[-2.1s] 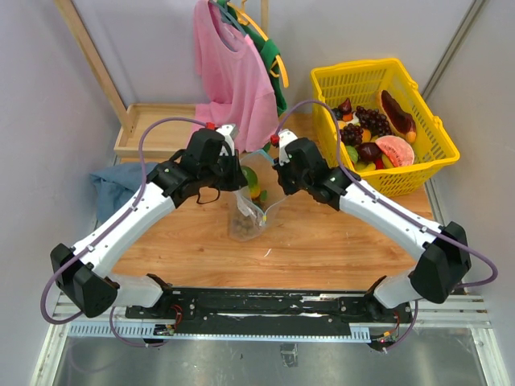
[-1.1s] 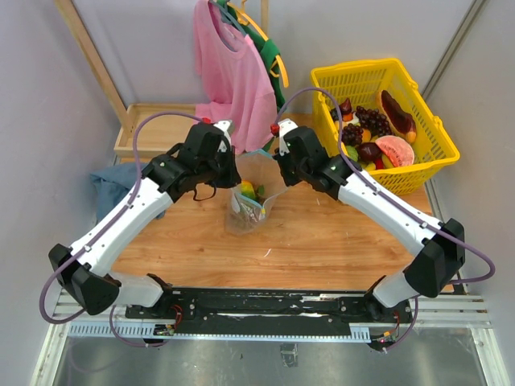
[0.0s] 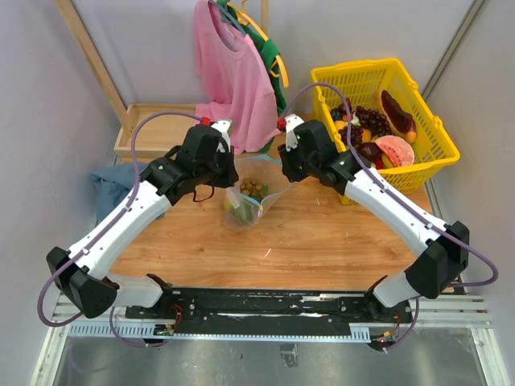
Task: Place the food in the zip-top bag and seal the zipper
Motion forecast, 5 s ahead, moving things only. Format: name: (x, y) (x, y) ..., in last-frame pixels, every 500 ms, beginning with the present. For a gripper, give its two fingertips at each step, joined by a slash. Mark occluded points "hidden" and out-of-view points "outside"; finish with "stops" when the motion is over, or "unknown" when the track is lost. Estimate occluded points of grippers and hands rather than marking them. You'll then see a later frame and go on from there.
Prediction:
robot's left gripper: (238, 177)/(238, 177) (242, 175)/(242, 175) (243, 176)/(243, 176) (242, 176)/(242, 176) (242, 176)/(242, 176) (243, 176)/(243, 176) (245, 178)/(245, 178) (247, 178)/(247, 178) stops
robot's right gripper: (284, 170)/(289, 168) (325, 142)/(346, 136) (357, 158)/(383, 159) (349, 176)/(375, 179) (343, 190)/(366, 193) (346, 190)/(363, 193) (360, 167)/(380, 169) (365, 149)/(385, 150) (332, 146)/(343, 143) (357, 147)/(381, 147) (347, 174)/(372, 176)

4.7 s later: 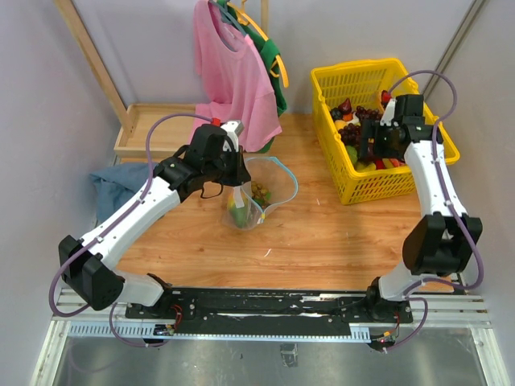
round green-yellow citrus: hidden hidden hidden hidden (368, 161) (364, 150) (313, 161) (272, 181) (263, 184) (252, 180) (252, 180)
robot's right gripper: (358, 154)/(384, 155) (342, 179)/(367, 181) (336, 181)/(358, 184) (340, 184)/(357, 187) (354, 165)/(375, 167) (352, 142)/(376, 141) (287, 150)/(307, 140) (251, 182)/(267, 171) (249, 182)/(270, 169) (266, 176)/(287, 164) (280, 190)/(292, 185)

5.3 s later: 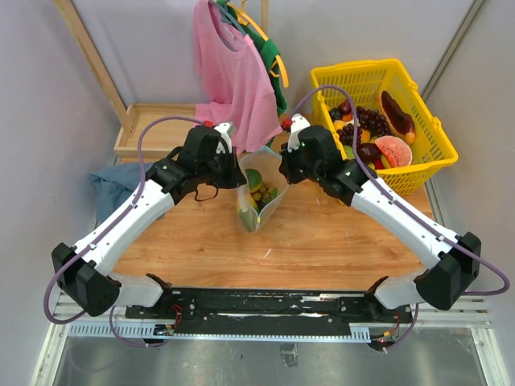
red pear-shaped fruit: (379, 164) (379, 164) hidden hidden (379, 164) (379, 164) hidden hidden (379, 164) (383, 157) (369, 145)
robot's right gripper: (281, 169)/(281, 169) (278, 168)/(280, 167) (300, 156)/(321, 147) (353, 145)/(385, 142) (367, 163)/(396, 164) (365, 183)/(391, 185) (362, 186)/(386, 189) (362, 184)/(381, 187) (371, 163)/(390, 165) (377, 149)/(397, 152) (372, 131)/(391, 133)

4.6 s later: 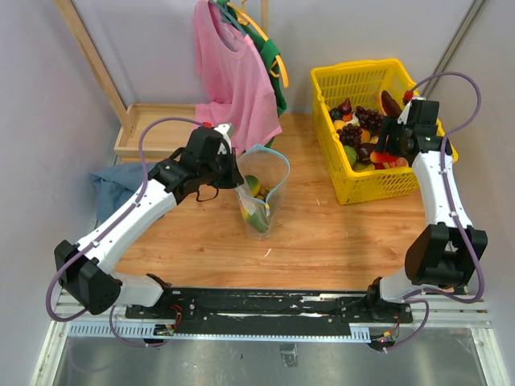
red pear-shaped fruit: (384, 155) (366, 143) (336, 173) (316, 202) stops
robot's right gripper: (378, 146)/(398, 150) (367, 129)/(386, 130) (321, 128)/(323, 128) (318, 145)/(332, 140) (356, 132)/(378, 130) (347, 146)/(369, 149) (335, 147)/(357, 154) (334, 147)/(354, 154) (333, 149)/(354, 155) (336, 151)/(353, 155) (348, 146)/(364, 149)

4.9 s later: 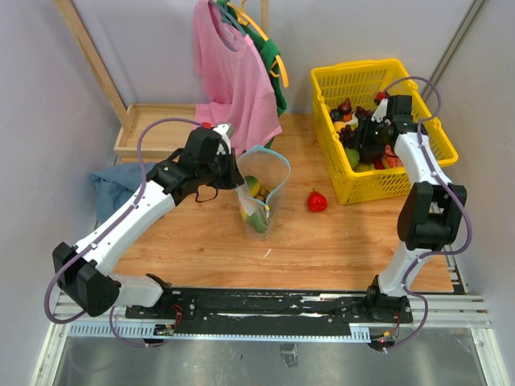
light green cabbage: (351, 158) (353, 158) (355, 155) (358, 150) (368, 141) (366, 129) (310, 137) (271, 162) (264, 177) (263, 185) (262, 189)
bunch of dark purple grapes: (349, 136) (348, 135) (348, 133) (349, 133) (349, 148) (349, 152) hidden hidden hidden (349, 152) hidden
robot's right gripper: (349, 147)/(361, 150) (340, 161)/(363, 166) (338, 161)/(352, 164) (351, 152)/(366, 154) (364, 146)/(381, 147) (365, 134)/(384, 134) (309, 143)/(325, 134) (264, 175)/(275, 163) (268, 187)/(280, 177) (254, 187)/(274, 173) (263, 174)/(287, 157)

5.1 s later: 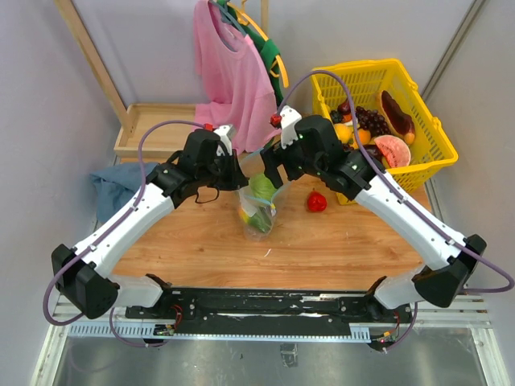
green and orange mango: (255, 220) (252, 221) (261, 210) (267, 210) (265, 213) (264, 214) (264, 214) (264, 215) (262, 215) (259, 216) (257, 217)
light green cabbage: (262, 189) (261, 190) (264, 186) (263, 184) (254, 185) (253, 186) (251, 186) (249, 188) (254, 185) stops
yellow banana: (385, 162) (385, 162) (385, 162) (385, 162) hidden (385, 162) hidden hidden hidden (384, 158) (381, 146)
robot's right gripper: (266, 173)/(289, 156) (279, 175)/(289, 169) (280, 164)/(280, 164) (285, 162)/(293, 157) (327, 139)/(351, 131) (362, 148)/(388, 145) (353, 173)/(372, 165) (350, 184)/(363, 173) (353, 183)/(358, 179) (361, 158)/(368, 153) (360, 148)/(369, 146)

